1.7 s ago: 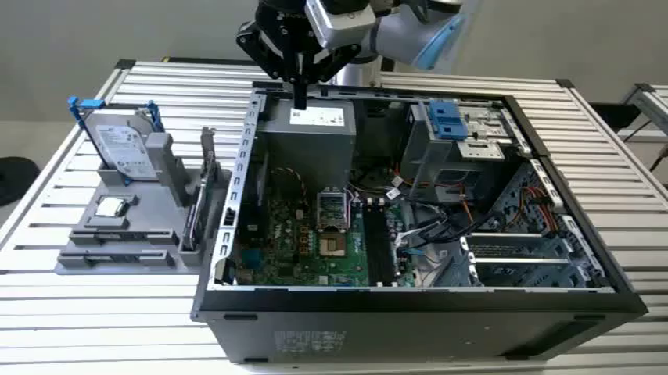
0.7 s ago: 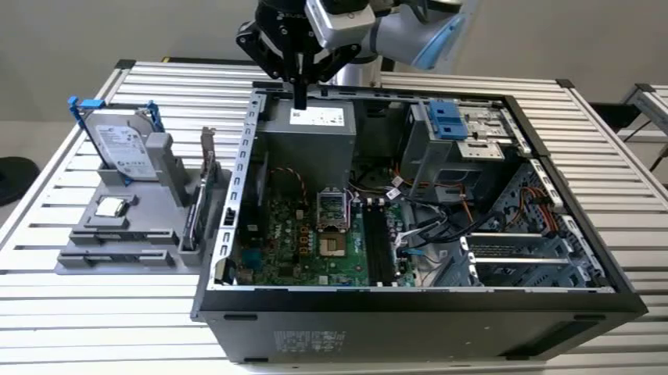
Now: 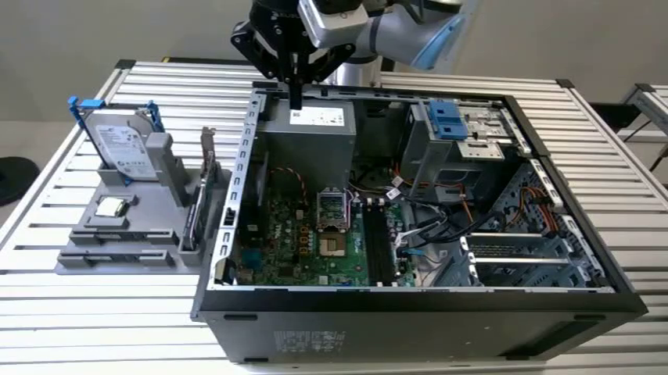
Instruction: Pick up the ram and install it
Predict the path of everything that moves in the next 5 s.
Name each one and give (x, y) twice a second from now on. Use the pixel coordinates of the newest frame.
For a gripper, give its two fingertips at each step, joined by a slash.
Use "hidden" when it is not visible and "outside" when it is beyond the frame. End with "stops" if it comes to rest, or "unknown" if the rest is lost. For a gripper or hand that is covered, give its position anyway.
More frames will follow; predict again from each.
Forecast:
gripper: (297, 104)/(297, 104) (293, 104)/(293, 104) (289, 104)/(289, 104) (285, 104)/(285, 104) (281, 104)/(281, 104) (278, 104)/(278, 104) (275, 104)/(275, 104) (272, 104)/(272, 104) (269, 104)/(269, 104) stops

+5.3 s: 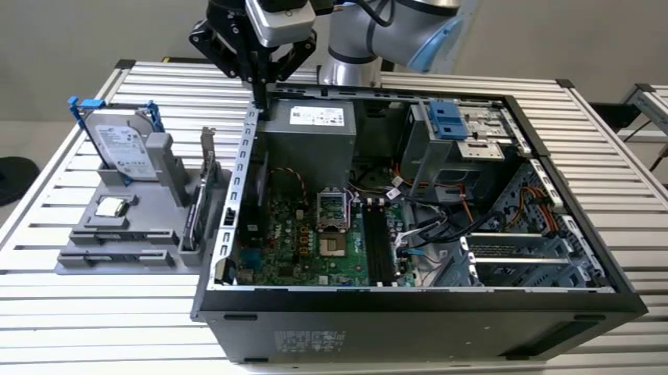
gripper: (263, 104)/(263, 104) (260, 104)/(260, 104) (257, 104)/(257, 104) (254, 104)/(254, 104) (251, 104)/(251, 104) (250, 104)/(250, 104) (247, 104)/(247, 104) (244, 103)/(244, 103) (242, 103)/(242, 103) (239, 103)/(239, 103) (232, 103)/(232, 103)

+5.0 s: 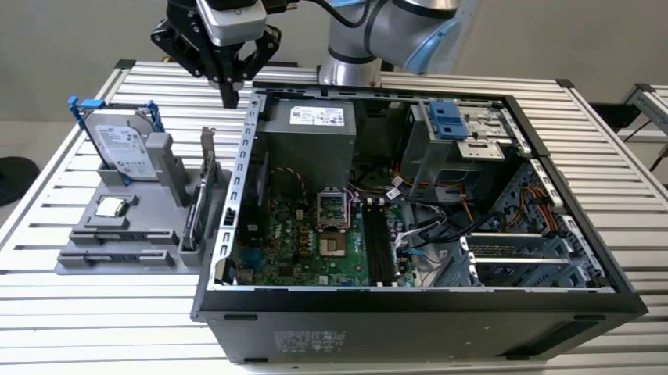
gripper: (232, 103)/(232, 103) (227, 103)/(227, 103) (220, 103)/(220, 103) (213, 103)/(213, 103) (207, 102)/(207, 102) (201, 102)/(201, 102) (194, 102)/(194, 102) (187, 102)/(187, 102) (179, 102)/(179, 102) (171, 101)/(171, 101) (164, 101)/(164, 101)

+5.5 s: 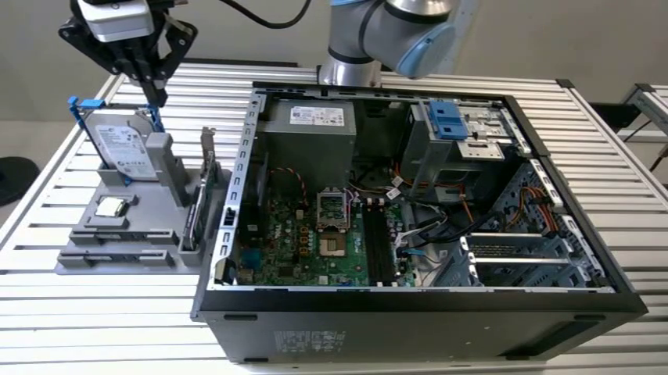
gripper: (159, 101)/(159, 101) (153, 101)/(153, 101) (144, 101)/(144, 101) (134, 101)/(134, 101) (127, 100)/(127, 100) (121, 100)/(121, 100) (116, 100)/(116, 100) (111, 100)/(111, 100) (106, 100)/(106, 100) (100, 100)/(100, 100) (94, 100)/(94, 100)

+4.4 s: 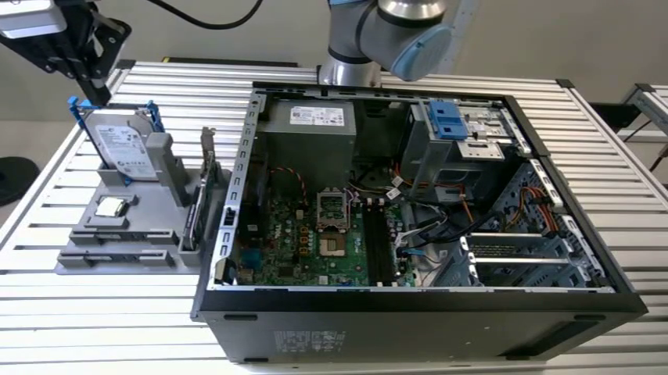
gripper: (101, 100)/(101, 100) (96, 100)/(96, 100) (90, 100)/(90, 100) (90, 100)/(90, 100) (89, 101)/(89, 101) (87, 104)/(87, 104) (85, 108)/(85, 108) (82, 111)/(82, 111) (78, 115)/(78, 115) (74, 120)/(74, 120) (70, 124)/(70, 124)

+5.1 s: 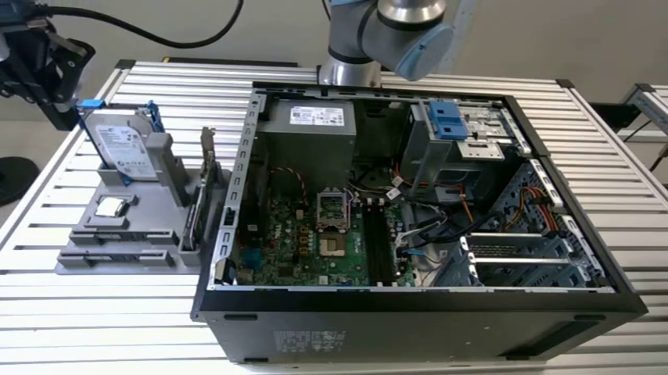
gripper: (69, 125)/(69, 125) (65, 129)/(65, 129) (60, 133)/(60, 133) (56, 138)/(56, 138) (52, 142)/(52, 142) (50, 145)/(50, 145) (47, 148)/(47, 148) (44, 152)/(44, 152) (42, 154)/(42, 154) stops

